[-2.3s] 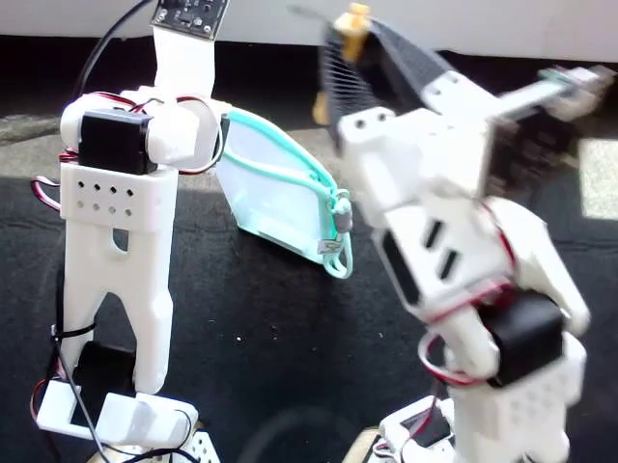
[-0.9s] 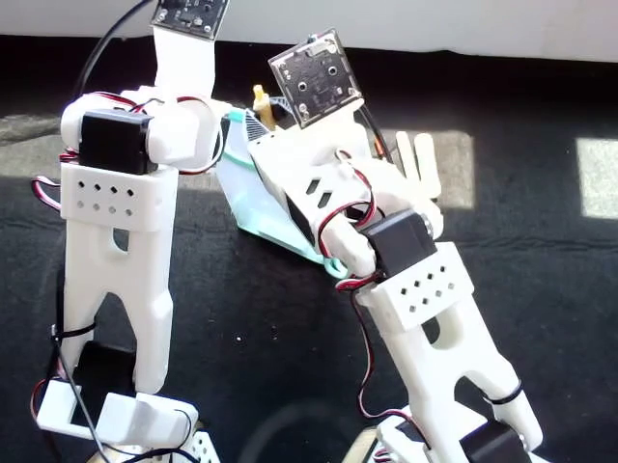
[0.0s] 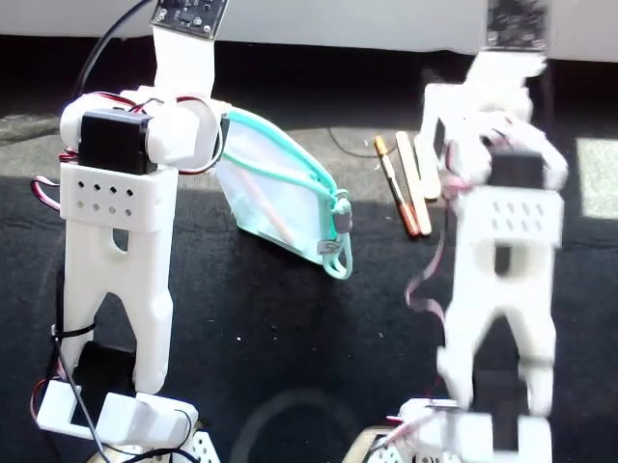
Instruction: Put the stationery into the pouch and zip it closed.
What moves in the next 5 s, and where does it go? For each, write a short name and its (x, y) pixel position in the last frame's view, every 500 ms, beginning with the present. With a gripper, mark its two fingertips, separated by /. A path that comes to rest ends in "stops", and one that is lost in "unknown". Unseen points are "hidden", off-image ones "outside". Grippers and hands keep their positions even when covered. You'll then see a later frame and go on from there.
red and black pen: (397, 186) (397, 186) (397, 186) (400, 190) (427, 118) (436, 219) (425, 257) (413, 295) (402, 333) (405, 290) (408, 247)
right gripper: (431, 108)/(473, 106) (388, 162)/(425, 158) (385, 185)/(414, 176) (388, 176)/(404, 171) (410, 102)/(429, 98) (423, 177)/(440, 174) (411, 215)/(428, 212) (400, 253)/(417, 249) (388, 291)/(405, 287) (392, 250)/(410, 245) (396, 208)/(416, 203)

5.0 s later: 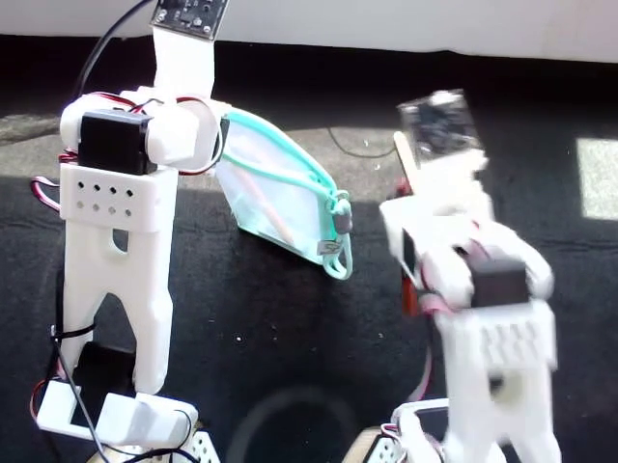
red and black pen: (408, 247) (357, 199) (306, 152) (275, 160) (275, 216) (276, 218) stops
left gripper: (212, 132)/(223, 128) (212, 132)/(223, 128) (212, 132)/(223, 128) (212, 132)/(223, 128) (212, 132)/(223, 128) (212, 132)/(223, 128) (212, 132)/(223, 128) (212, 132)/(223, 128) (212, 132)/(223, 128) (210, 141)/(220, 137) (208, 147)/(218, 143)
right gripper: (396, 208)/(416, 203) (341, 159)/(362, 153) (287, 110)/(308, 103) (256, 103)/(284, 94) (299, 102)/(347, 95) (373, 76)/(432, 73) (409, 140)/(449, 135) (406, 174)/(439, 166) (397, 178)/(425, 170) (401, 177)/(420, 172) (413, 169)/(429, 165)

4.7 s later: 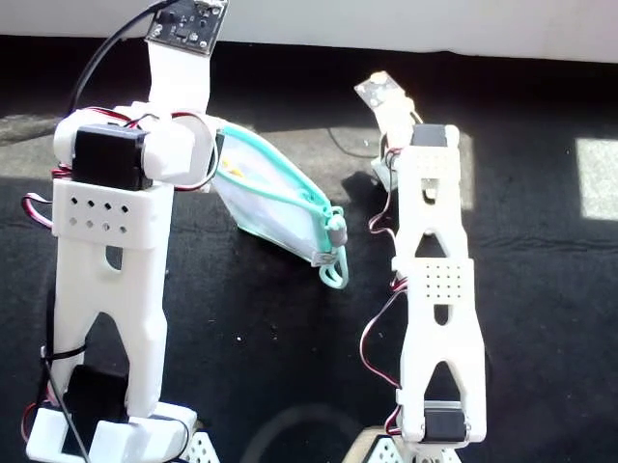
mesh pouch with mint trim: (276, 196) (276, 196) (276, 196) (276, 196) (278, 195) (284, 190) (288, 187) (292, 185) stops
orange pen: (259, 204) (259, 204) (259, 204) (259, 204) (259, 203) (262, 200) (266, 199) (269, 197) stops
red and black pen: (273, 222) (273, 222) (273, 222) (273, 222) (274, 221) (277, 219) (280, 217) (284, 216) stops
white pen: (416, 183) hidden (486, 166) (460, 253) (433, 346) (433, 327) (436, 302) (439, 277) (411, 230) (362, 168) (313, 106)
left gripper: (208, 147)/(218, 143) (208, 147)/(218, 143) (208, 147)/(218, 143) (208, 147)/(218, 143) (210, 145)/(220, 141) (220, 136)/(231, 133) (229, 133)/(240, 130) (238, 130)/(248, 127) stops
right gripper: (403, 177)/(418, 173) (420, 163)/(436, 160) (456, 141)/(474, 140) (449, 217)/(466, 216) (418, 311)/(435, 307) (420, 291)/(436, 287) (422, 264)/(440, 260) (425, 237)/(443, 233) (399, 189)/(419, 186) (353, 128)/(376, 126) (308, 67)/(334, 66)

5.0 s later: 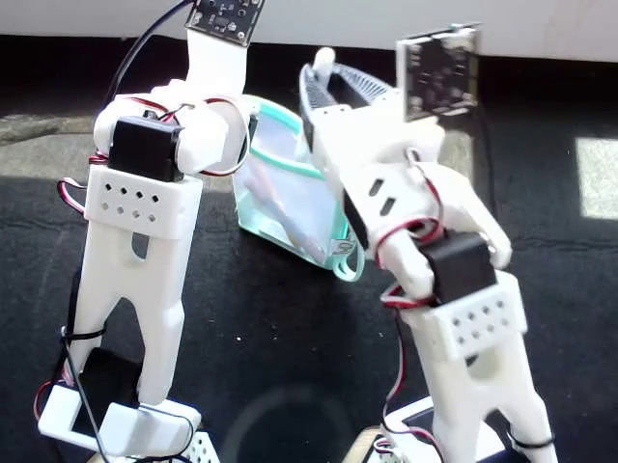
white pen: (313, 106) (296, 171) (286, 210) stops
green and white glue stick: hidden hidden (429, 167) (429, 167) (429, 167) hidden hidden hidden (431, 301) (422, 337) (423, 337)
right gripper: (308, 67)/(334, 66) (295, 115)/(328, 108) (354, 134)/(394, 127) (440, 143)/(479, 143) (420, 167)/(452, 167) (418, 179)/(444, 178) (420, 213)/(445, 211) (422, 247)/(445, 245) (420, 282)/(442, 280) (409, 314)/(432, 311) (410, 310)/(433, 306)

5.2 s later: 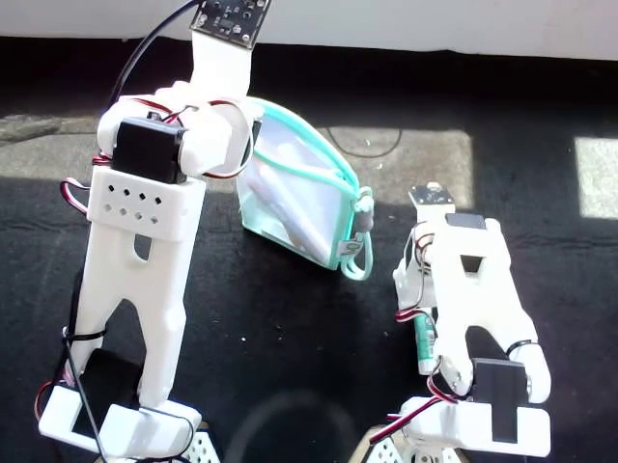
green and white glue stick: (424, 337) (430, 309) (436, 282) (391, 226) (332, 162) (300, 141) (308, 187) (309, 208) (306, 215) stops
right gripper: (410, 308)/(434, 305) (418, 281)/(441, 278) (425, 253)/(448, 251) (376, 201)/(403, 197) (312, 142)/(343, 135) (291, 106)/(330, 98) (331, 106)/(385, 97) (344, 145)/(393, 135) (339, 209)/(368, 198) (319, 250)/(337, 241) (317, 257)/(333, 248)

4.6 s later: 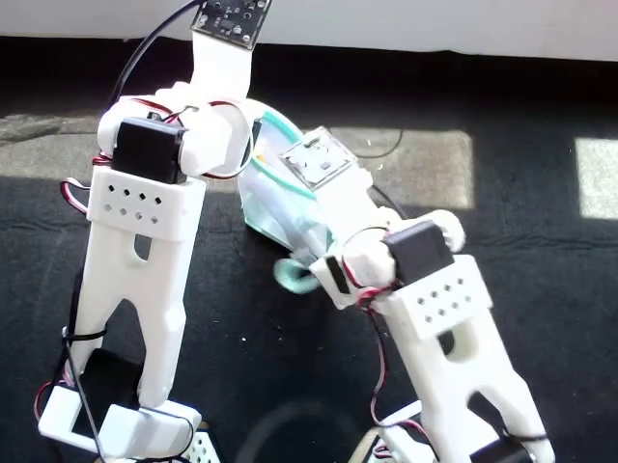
green and white glue stick: (302, 217) (302, 217) (303, 217) (305, 216) (303, 214) (309, 211) (315, 209) (315, 209) (314, 210) stops
right gripper: (315, 257)/(330, 248) (318, 257)/(334, 248) (318, 255)/(336, 245) (332, 244)/(350, 234) (306, 236)/(324, 226) (310, 223)/(332, 212) (313, 213)/(338, 201) (325, 214)/(351, 202) (344, 223)/(368, 212) (343, 236)/(361, 225) (337, 231)/(355, 222)

